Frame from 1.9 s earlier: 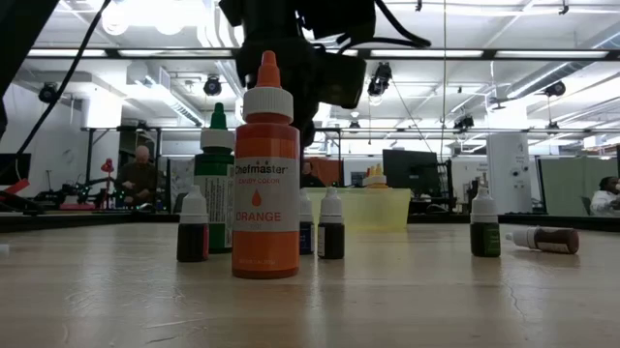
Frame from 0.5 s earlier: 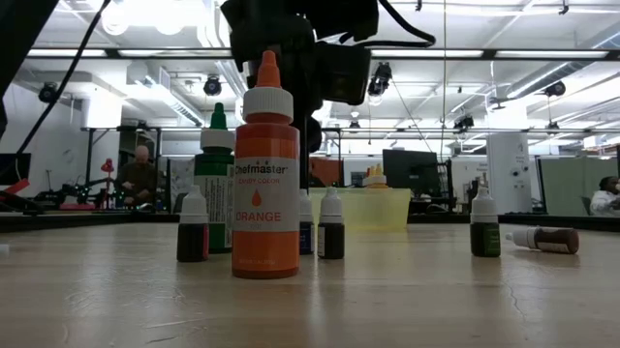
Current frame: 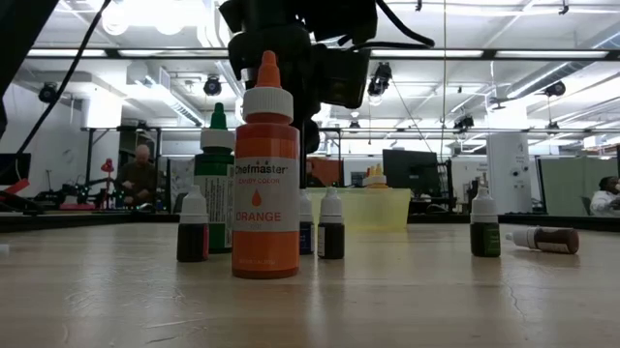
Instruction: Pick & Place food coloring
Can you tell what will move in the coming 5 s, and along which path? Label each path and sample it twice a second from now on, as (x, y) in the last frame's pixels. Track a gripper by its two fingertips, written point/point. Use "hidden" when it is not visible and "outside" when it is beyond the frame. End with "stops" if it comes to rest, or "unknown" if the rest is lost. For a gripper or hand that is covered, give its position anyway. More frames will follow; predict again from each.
small dropper bottle with white cap: hidden hidden hidden hidden hidden hidden (313, 206) (322, 183) (330, 151) hidden hidden
robot's left gripper: (296, 193)/(294, 186) (287, 210)/(284, 205) (300, 207)/(298, 202) (304, 207)/(302, 202) (300, 208)/(298, 203) (299, 207)/(298, 204) (306, 200)/(305, 197) (317, 169)/(317, 167) (332, 131)/(333, 129) (315, 139)/(316, 138) (299, 147)/(300, 146)

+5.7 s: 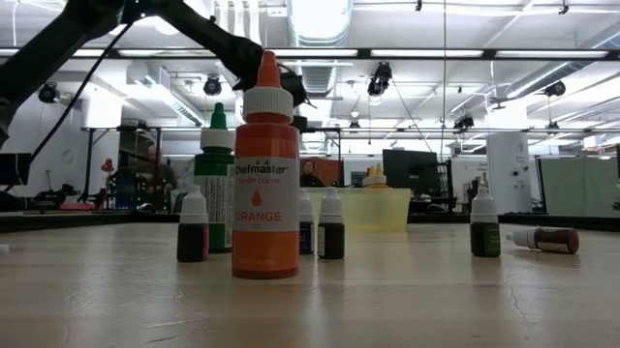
robot's left gripper: (282, 176)/(284, 176) (276, 190)/(278, 190) (277, 190)/(278, 191) (276, 194)/(278, 195) (277, 194)/(278, 194) (275, 196)/(277, 196) (275, 196)/(277, 196) (275, 196)/(277, 196) (276, 196)/(277, 196) (274, 196)/(278, 196) (278, 189)/(281, 189)

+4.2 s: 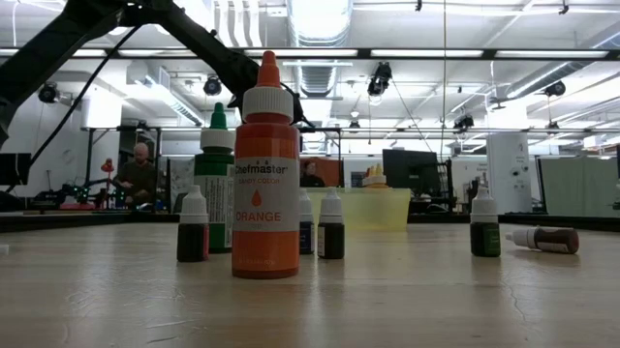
robot's left gripper: (275, 196)/(278, 196) (274, 196)/(278, 196) (283, 177)/(287, 177) (284, 154)/(285, 154) (292, 92)/(292, 92) (295, 23)/(295, 23) outside outside outside outside (218, 59)/(197, 31)

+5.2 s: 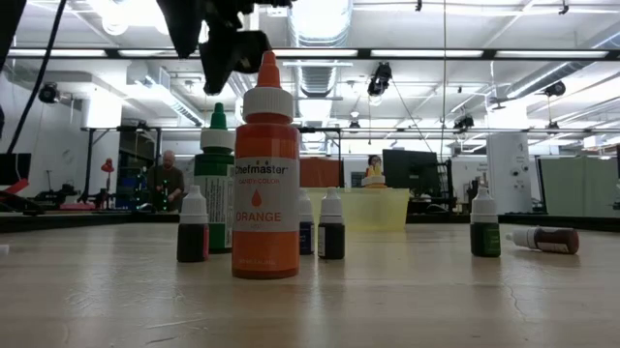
large green food coloring bottle: (218, 184) (218, 184) (218, 184) (218, 184) (216, 184) (214, 184) (214, 184) (226, 171) (283, 126) (298, 121) (304, 132)
robot's left gripper: (211, 86)/(188, 60) (203, 110)/(180, 87) (233, 109)/(206, 95) (233, 125)/(205, 111) (236, 137)/(206, 124) (225, 151)/(195, 141) (226, 149)/(203, 140) (229, 142)/(215, 136) (289, 98)/(285, 92) (296, 94)/(298, 91) (300, 113)/(302, 111)

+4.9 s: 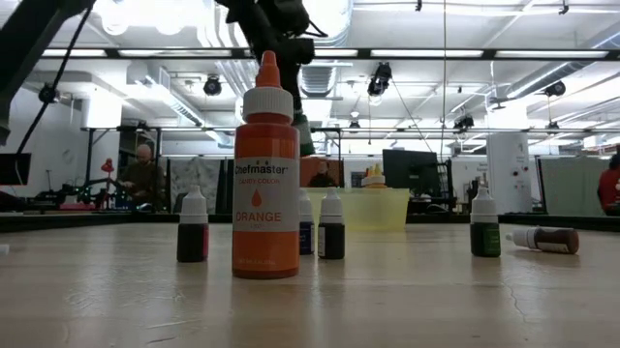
large green food coloring bottle: (300, 128) (319, 149) (312, 189) (310, 200) stops
robot's left gripper: (296, 110)/(298, 108) (314, 129)/(317, 128) (314, 168)/(316, 167) (309, 176)/(311, 176) (307, 176)/(310, 176) (307, 177)/(309, 176) (306, 176)/(310, 176) (310, 168)/(314, 168) (310, 141)/(314, 140) (306, 99)/(309, 96) (297, 50)/(299, 38)

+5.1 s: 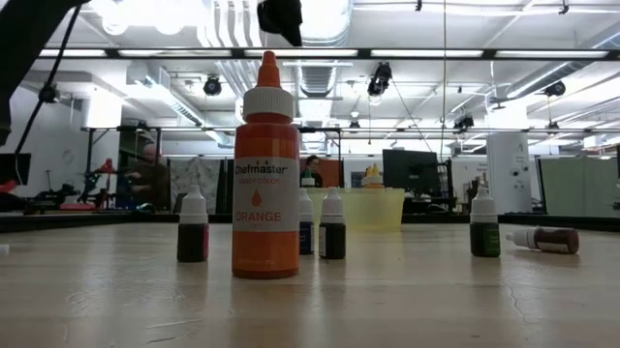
robot's left gripper: (294, 41)/(295, 27) outside (236, 10)/outside outside outside (287, 24)/outside (277, 59)/(245, 28) (292, 75)/(251, 38) (301, 101)/(262, 70) (305, 125)/(266, 99) (288, 128)/(251, 105)

